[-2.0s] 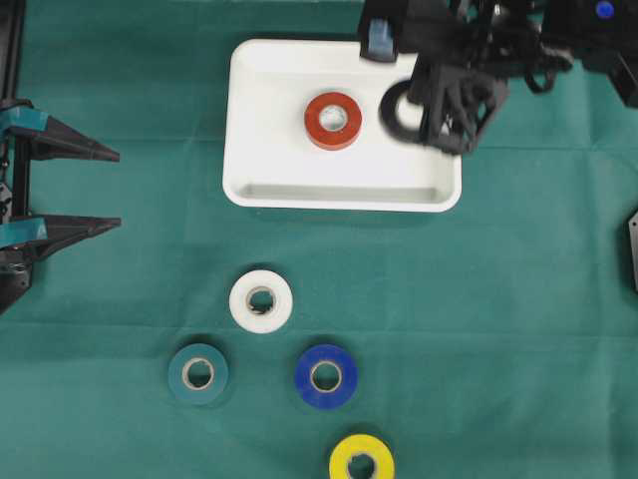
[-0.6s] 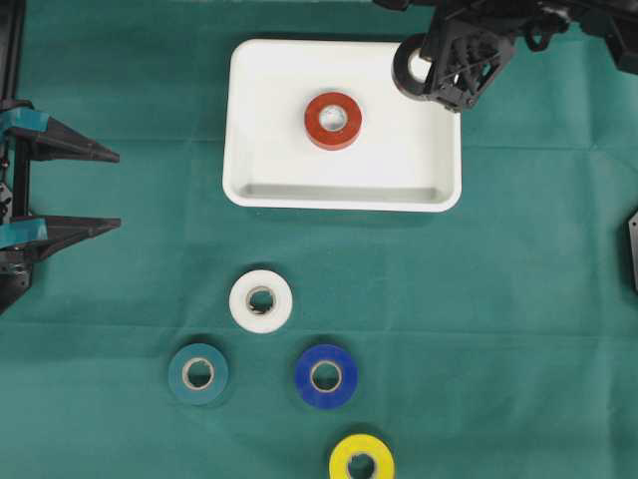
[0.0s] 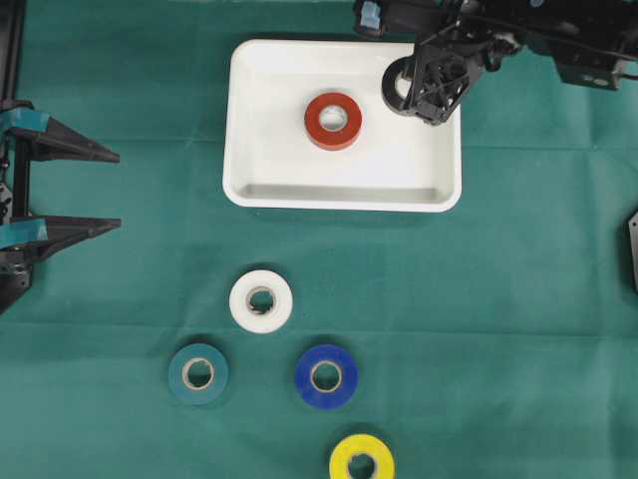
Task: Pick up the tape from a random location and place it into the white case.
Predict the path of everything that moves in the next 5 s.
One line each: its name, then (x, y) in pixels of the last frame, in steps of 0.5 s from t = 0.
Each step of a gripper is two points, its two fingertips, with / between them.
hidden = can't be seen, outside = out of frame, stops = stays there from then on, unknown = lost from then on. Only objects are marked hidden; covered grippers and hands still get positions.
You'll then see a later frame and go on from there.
black tape roll: (410, 86) (409, 91) (408, 96) (408, 102) (405, 109) stops
robot's right gripper: (401, 75)/(411, 57) (400, 91)/(408, 74) (399, 91)/(408, 74) (399, 91)/(408, 75) (394, 107)/(419, 59) (402, 82)/(430, 28) (427, 61)/(459, 2) (387, 149)/(405, 84) (386, 211)/(396, 142) (476, 212)/(481, 136) (540, 231)/(541, 160)

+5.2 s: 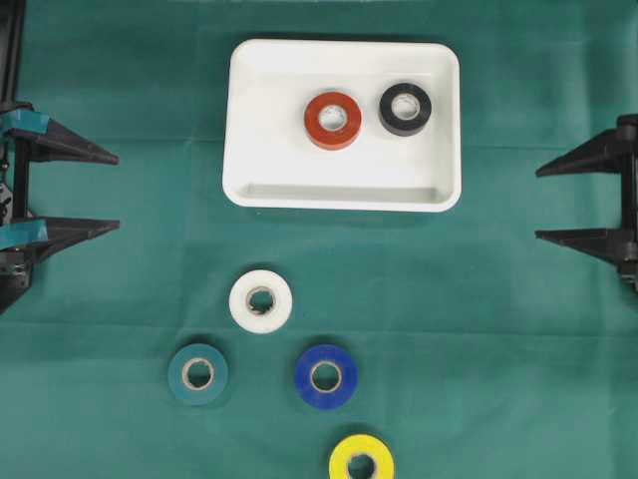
robot's left gripper: (118, 155)/(117, 233) (118, 155)/(117, 233) (120, 213)/(101, 294) (136, 214)/(116, 296) (225, 228)/(208, 312) (325, 244)/(311, 331) (372, 256)/(359, 341) (354, 270)/(341, 354) (351, 295)/(335, 376) stops

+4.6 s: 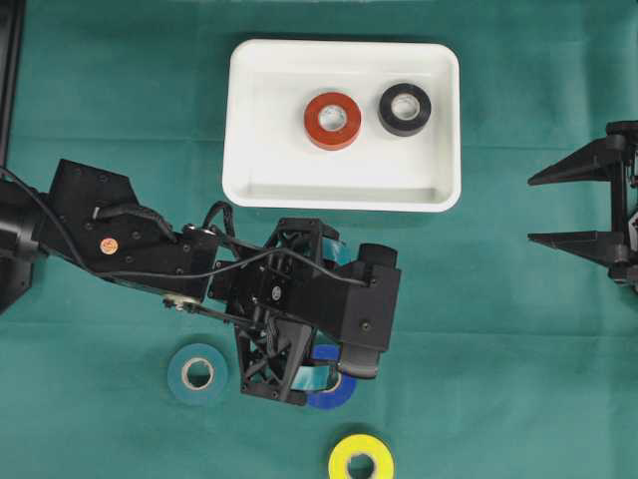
blue tape roll: (326, 376) (326, 376) (326, 376) (326, 376) (326, 376) (324, 375) (322, 373) (320, 374) (316, 376) (306, 376) (292, 374)
robot's left gripper: (352, 291)/(336, 372) (353, 292)/(337, 373) (352, 298)/(338, 373) (347, 313)/(332, 383) (341, 321)/(326, 386) (342, 324)/(328, 384) (333, 347)/(329, 362) (327, 345)/(324, 360) (330, 343)/(326, 360) (325, 335)/(321, 354) (313, 327)/(308, 347)

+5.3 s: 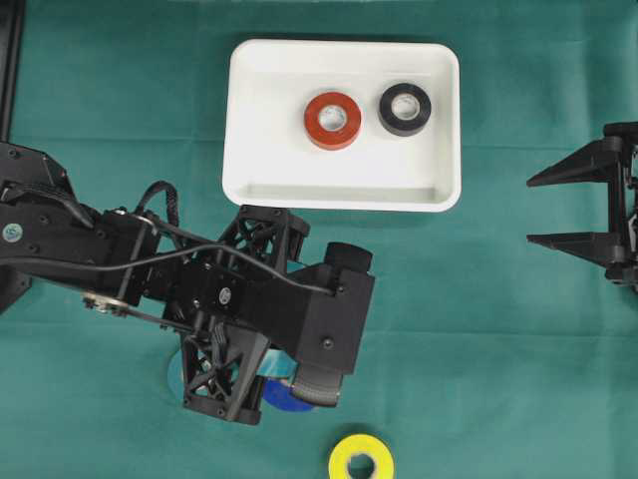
blue tape roll: (292, 374) (292, 374) (296, 360) (288, 270) (273, 157) (261, 85) (260, 68) (259, 70) (261, 85) (264, 99) (268, 113)
robot's left gripper: (313, 326)/(308, 347) (312, 326)/(307, 347) (312, 326)/(307, 347) (305, 234)/(304, 254) (265, 101)/(269, 119) (250, 34)/(256, 50) (252, 33)/(259, 48) (251, 34)/(258, 49) (254, 53)/(260, 67) (259, 79)/(265, 91) (258, 89)/(265, 100)

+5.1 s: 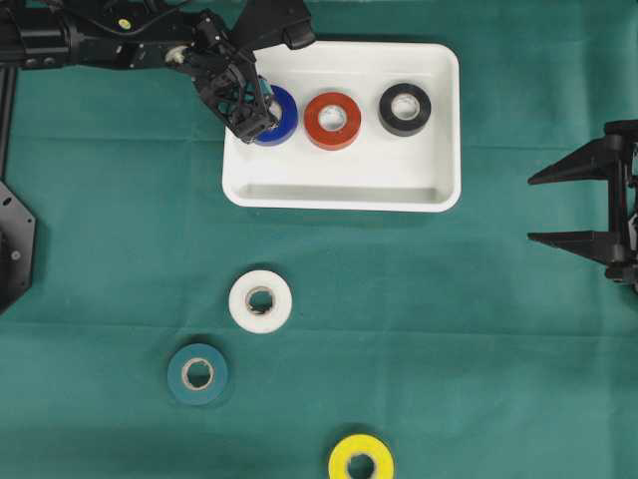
blue tape roll: (268, 116) (270, 119) (280, 129) stops
robot's left gripper: (259, 89)/(265, 100) (261, 91)/(268, 105) (248, 77)/(273, 129) (247, 53)/(272, 110) (252, 62)/(274, 122) (282, 149)/(286, 218) (243, 139)/(245, 216) (150, 125)/(151, 211) (106, 144)/(106, 226) (111, 160)/(109, 239) (114, 168)/(111, 246)
robot's right gripper: (531, 240)/(533, 181) (532, 240)/(533, 181) (532, 240)/(533, 181) (532, 240)/(533, 180) (532, 240)/(533, 180) (531, 239)/(533, 179) (535, 233)/(537, 172) (538, 231)/(539, 169) (537, 229)/(539, 166) (535, 228)/(536, 165) (532, 229)/(533, 166)

